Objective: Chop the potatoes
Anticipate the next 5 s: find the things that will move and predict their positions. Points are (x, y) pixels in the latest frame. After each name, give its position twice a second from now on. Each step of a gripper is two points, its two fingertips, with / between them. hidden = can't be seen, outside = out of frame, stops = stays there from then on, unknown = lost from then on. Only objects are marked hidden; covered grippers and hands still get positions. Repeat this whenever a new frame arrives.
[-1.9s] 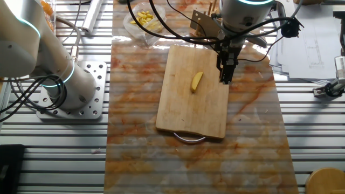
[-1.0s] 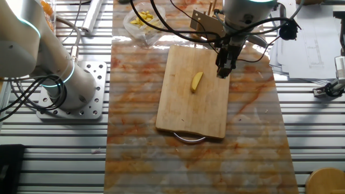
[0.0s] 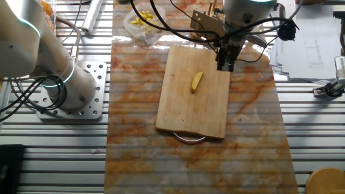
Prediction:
gripper: (220, 68)/(220, 68) (220, 67)/(220, 67) (220, 66)/(220, 66) (225, 60)/(225, 60) (233, 49)/(233, 49) (238, 38)/(238, 38) (236, 35)/(236, 35) (230, 33)/(230, 33) stops

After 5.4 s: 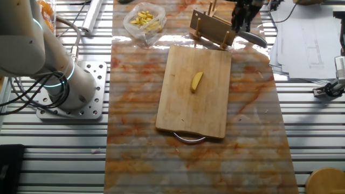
gripper: (230, 31)/(230, 31) (225, 15)/(225, 15) (219, 15)/(218, 18) (219, 15)/(218, 23) (219, 19)/(217, 27) (218, 25)/(217, 32) (218, 27)/(216, 35) (218, 29)/(216, 37) stops

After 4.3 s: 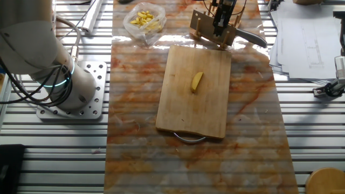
steel cleaver: (224, 31) (224, 30) (224, 30) (225, 28) (225, 28) (225, 28) (225, 28) (225, 27) (225, 23) (224, 27) (222, 32)
gripper: (217, 31)/(215, 38) (217, 31)/(215, 38) (216, 33)/(215, 37) (216, 33)/(216, 37) (216, 33)/(216, 37) (216, 33)/(216, 37) (216, 33)/(216, 37) (216, 33)/(216, 33) (216, 30)/(216, 30) (214, 32)/(214, 32) (210, 45)/(210, 45)

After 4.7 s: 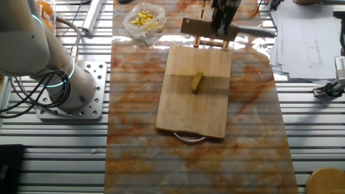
steel cleaver: (223, 31) (221, 33) (219, 36) (217, 39) (214, 50) (210, 62) (208, 64) stops
gripper: (213, 37)/(213, 38) (209, 46)/(209, 46) (209, 45)/(209, 45) (209, 45)/(209, 45) (209, 49)/(209, 49) (202, 65)/(202, 65) (200, 68)/(200, 68) (200, 70)/(200, 70) stops

